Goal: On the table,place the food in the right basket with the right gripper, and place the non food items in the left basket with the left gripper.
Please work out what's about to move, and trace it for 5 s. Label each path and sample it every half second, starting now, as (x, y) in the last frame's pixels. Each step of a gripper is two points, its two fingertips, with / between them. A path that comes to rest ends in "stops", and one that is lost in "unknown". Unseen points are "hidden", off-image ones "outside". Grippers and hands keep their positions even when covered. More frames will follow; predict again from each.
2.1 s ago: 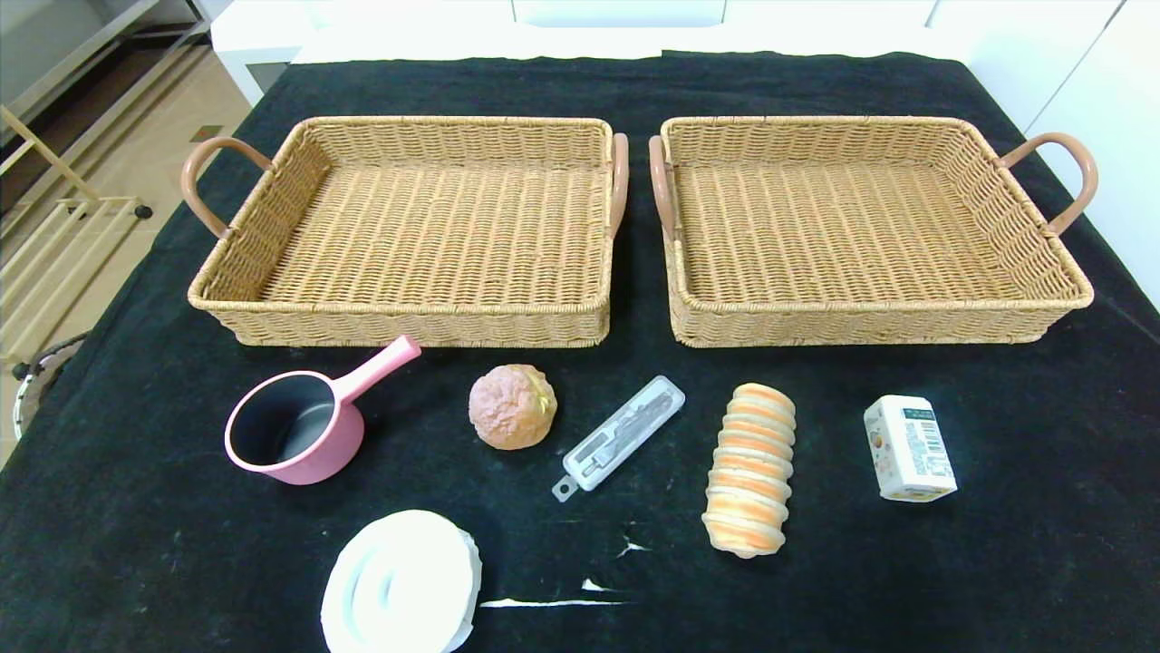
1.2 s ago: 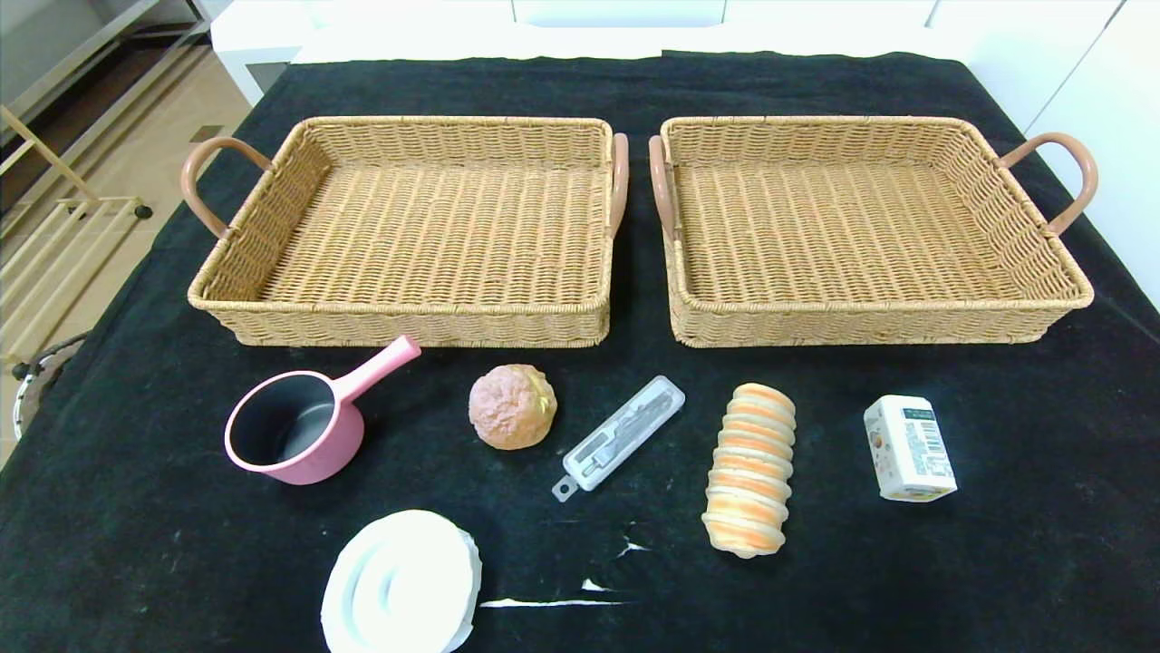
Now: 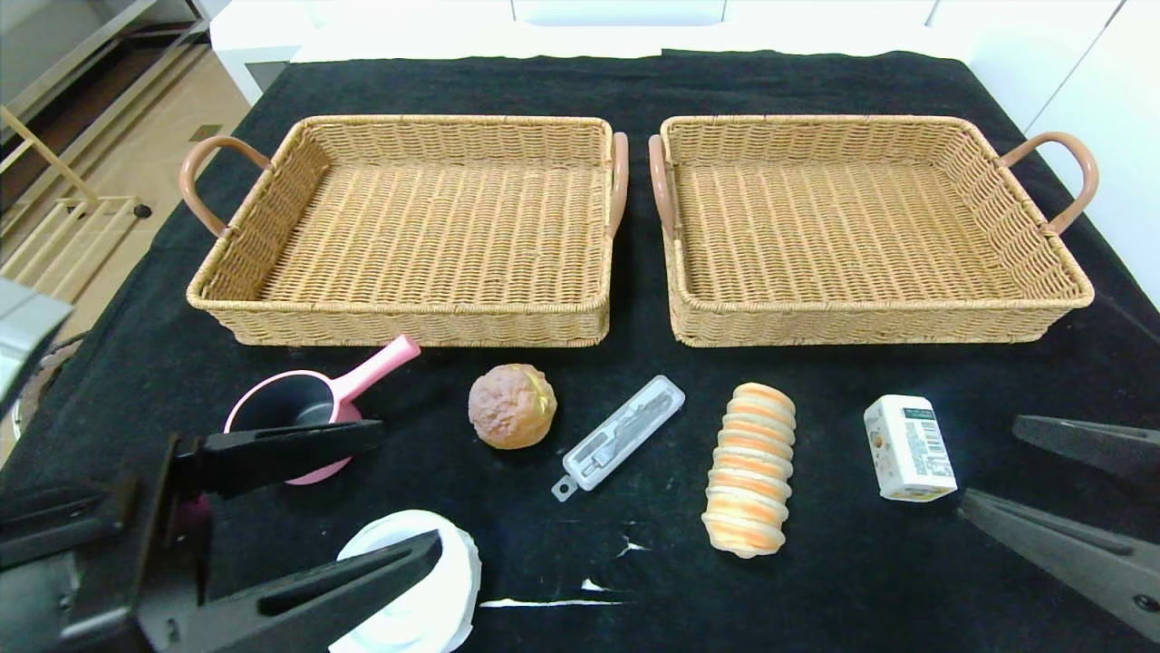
small white drink carton: (910, 448) (910, 448) (910, 448) (910, 448) (910, 448) (910, 448) (910, 448) (912, 448) (917, 448) (925, 441) (939, 421)
robot's left gripper: (380, 435)/(429, 546) (442, 438)/(504, 528) (426, 436)/(486, 530) (415, 429)/(474, 524) stops
robot's right gripper: (973, 498)/(1021, 426) (885, 477)/(953, 413) (890, 456)/(973, 408) (954, 467)/(1060, 429) (904, 427)/(1015, 412) (868, 434)/(974, 426) (863, 439)/(967, 435) (868, 441)/(955, 438) (887, 443)/(934, 441) stops

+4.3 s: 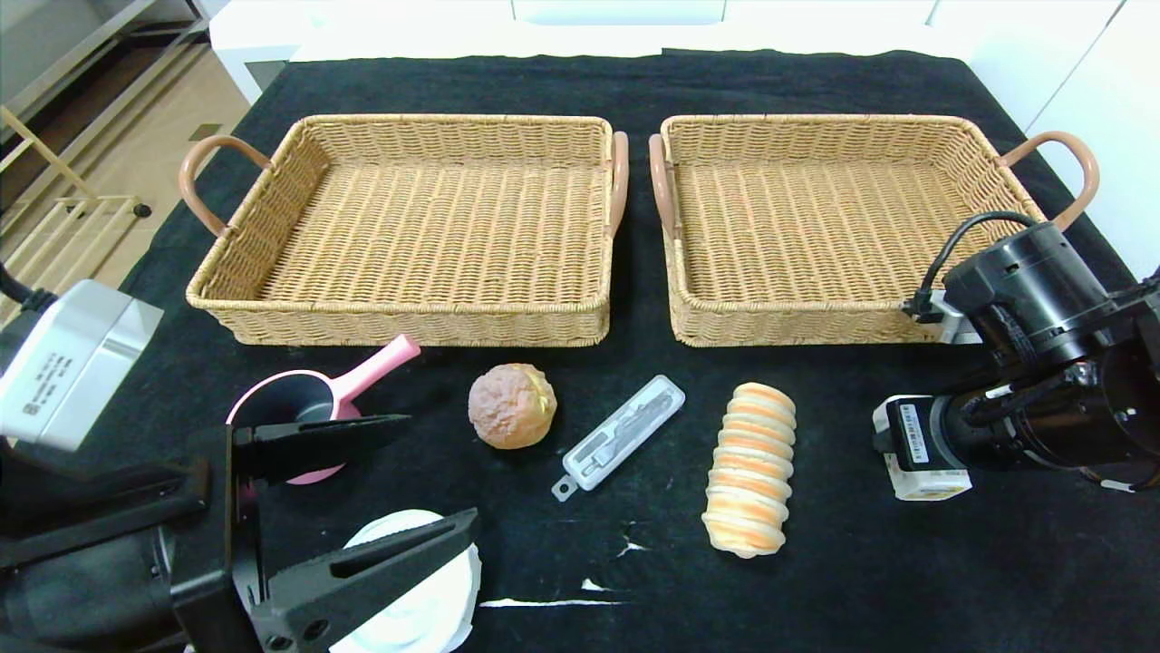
small white drink carton: (921, 448) (934, 428) (948, 407) (938, 298) (877, 219) (836, 197) (816, 195) (785, 216) stops
robot's left gripper: (408, 430)/(466, 526) (409, 431)/(468, 527) (406, 428)/(465, 521) (397, 417)/(457, 505) (396, 415)/(456, 503) (396, 415)/(456, 502) (395, 413)/(456, 500) (393, 410)/(453, 497) (387, 404)/(449, 487) stops
robot's right gripper: (885, 446)/(932, 445) (885, 447)/(932, 445) (903, 412)/(953, 410) (897, 294)/(948, 295) (845, 211)/(891, 212) (806, 184)/(846, 189) (792, 190)/(831, 195) (779, 192)/(834, 198) (779, 210)/(859, 215) (772, 283)/(873, 295) (739, 374)/(846, 379)

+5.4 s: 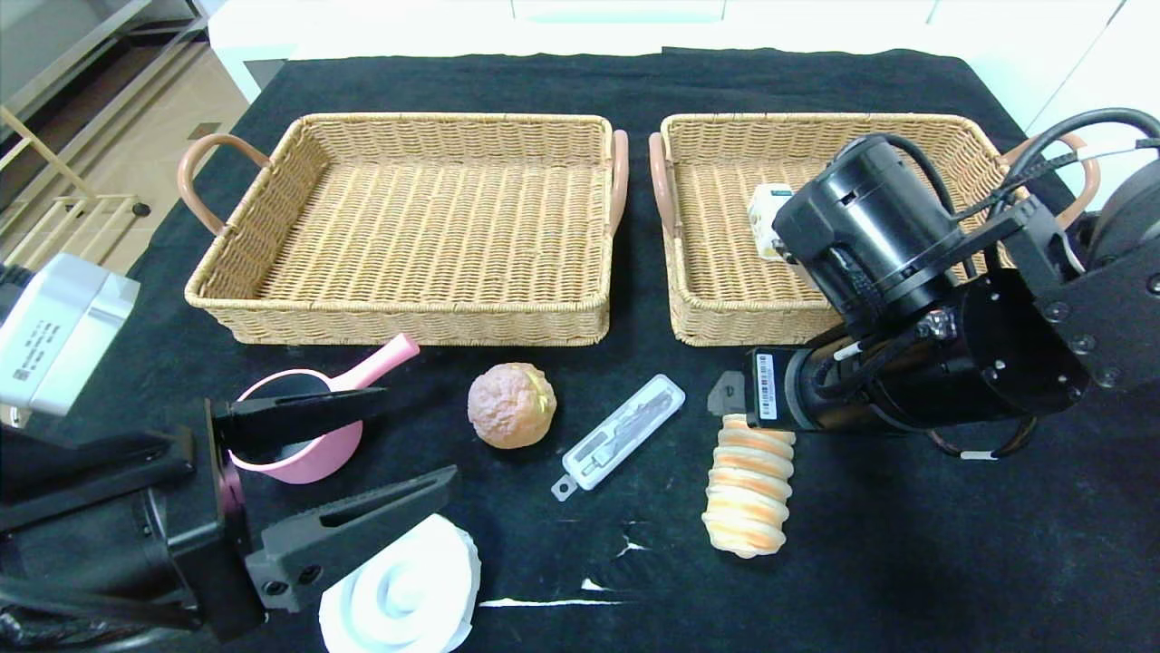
long striped bread roll: (750, 470) (750, 470) (750, 470) (752, 470) (760, 471) (769, 473) (797, 432) (807, 281) (790, 192) (775, 191) (758, 192)
robot's right gripper: (719, 403)/(827, 410) (706, 425)/(811, 432) (707, 434)/(804, 439) (737, 436)/(776, 438) (744, 439)/(770, 440) (754, 445)/(778, 445) (780, 392)/(805, 391) (796, 241)/(820, 244) (787, 165)/(809, 169) (761, 153)/(780, 155) (760, 168)/(779, 170)

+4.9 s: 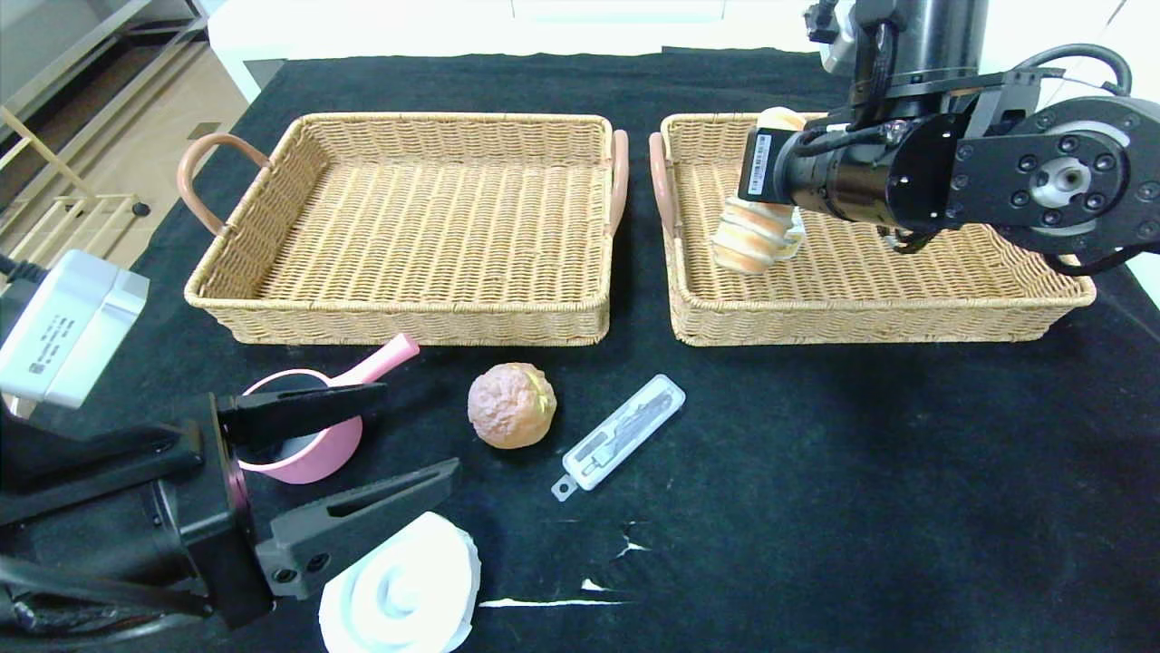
long striped bread roll: (761, 190) (737, 201) (723, 207) stops
robot's left gripper: (385, 397)/(448, 474) (384, 397)/(448, 474) (384, 396)/(447, 473) (369, 383)/(434, 453) (365, 379)/(430, 449) (364, 379)/(429, 450) (366, 380)/(432, 450) (369, 384)/(435, 455) (366, 378)/(431, 450) (357, 370)/(422, 442) (340, 356)/(406, 429)
robot's right gripper: (761, 166)/(780, 168) (742, 167)/(798, 174) (723, 186)/(805, 192) (648, 273)/(755, 262) (620, 334)/(740, 308) (627, 372)/(747, 343) (654, 404)/(772, 380) (655, 410)/(771, 392) (631, 386)/(744, 384) (612, 370)/(719, 390) (592, 383)/(696, 402)

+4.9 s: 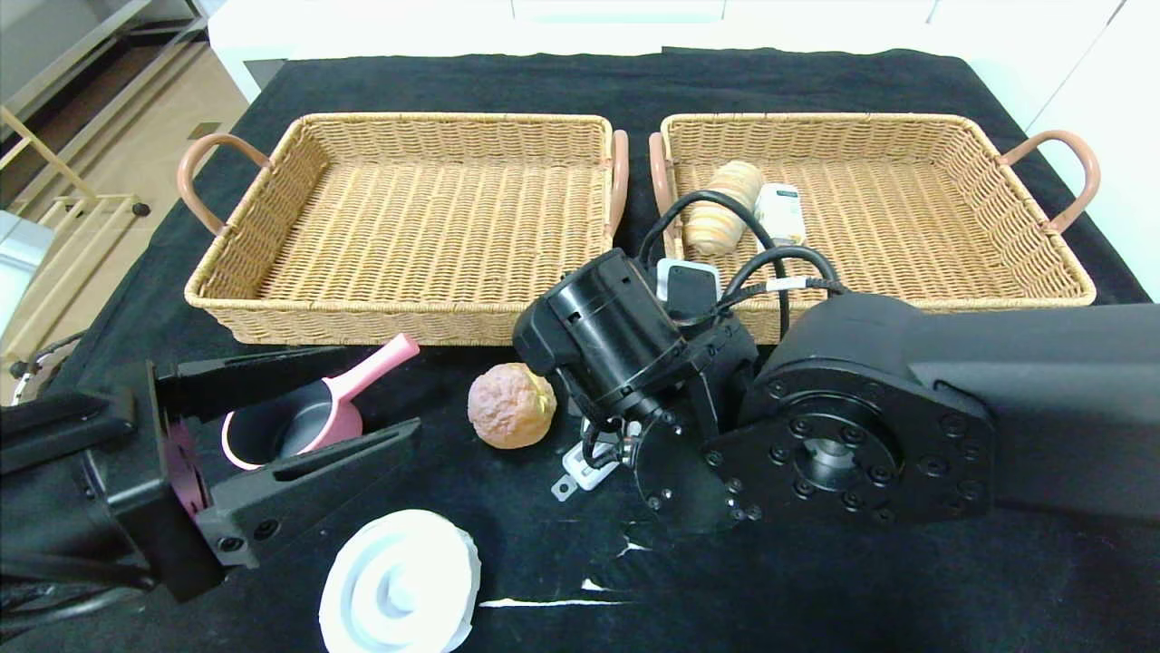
clear plastic compass case: (620, 435) (620, 435) (616, 438) (612, 442) (606, 441) (602, 442) (604, 419) (606, 384) (609, 349) (592, 301) (567, 246)
robot's left gripper: (344, 359)/(409, 433) (325, 343)/(393, 413) stops
robot's right gripper: (594, 384)/(698, 403) (590, 393)/(692, 409) (588, 404)/(688, 418) (607, 410)/(669, 419) (619, 414)/(659, 420) (620, 415)/(660, 420) (625, 398)/(666, 404) (619, 347)/(662, 348) (600, 316)/(645, 314) (563, 274)/(607, 266) (524, 204)/(569, 194)

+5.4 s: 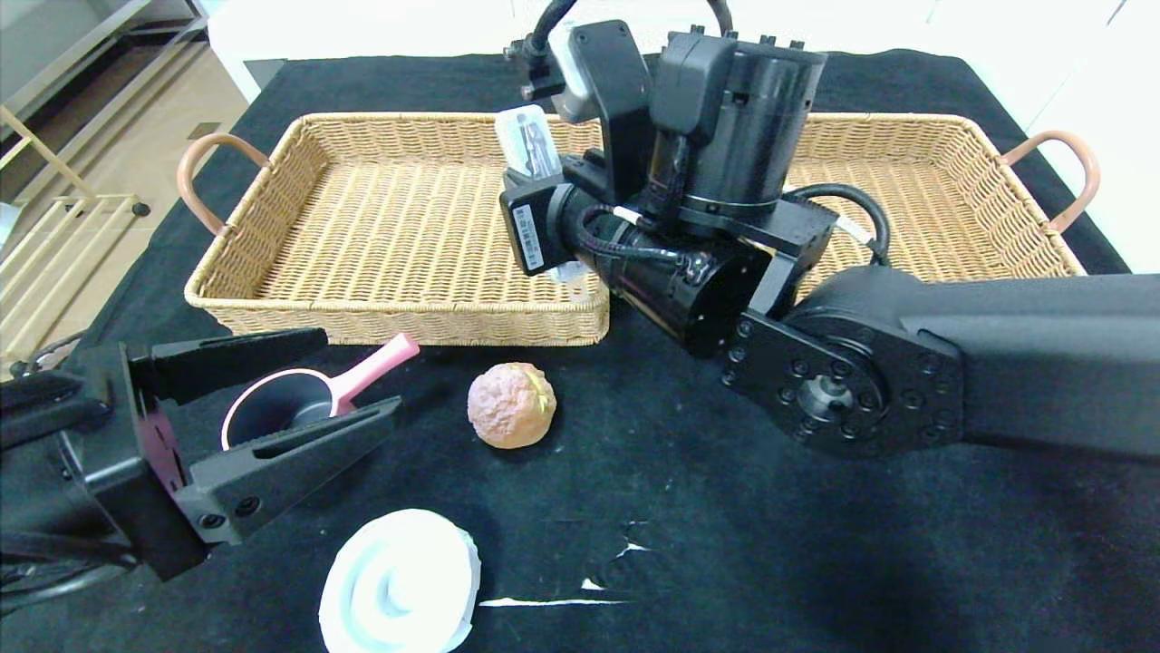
clear plastic compass case: (546, 200) (544, 212) (544, 219) (544, 225) stops
robot's left gripper: (325, 342)/(393, 414) (326, 342)/(394, 413) (325, 340)/(393, 411) (325, 340)/(393, 411) (326, 342)/(394, 413) (319, 345)/(390, 415) (329, 366)/(397, 441) (333, 379)/(399, 462) (288, 373)/(370, 438) (251, 399)/(357, 444) (285, 397)/(386, 431)
robot's right gripper: (512, 175)/(556, 162) (511, 185)/(552, 170) (510, 177)/(551, 162) (501, 183)/(582, 153) (530, 248)/(618, 198) (652, 350)/(724, 272) (802, 461)/(840, 361) (894, 482)/(918, 373) (920, 468)/(944, 364) (933, 460)/(959, 358) (941, 451)/(968, 350)

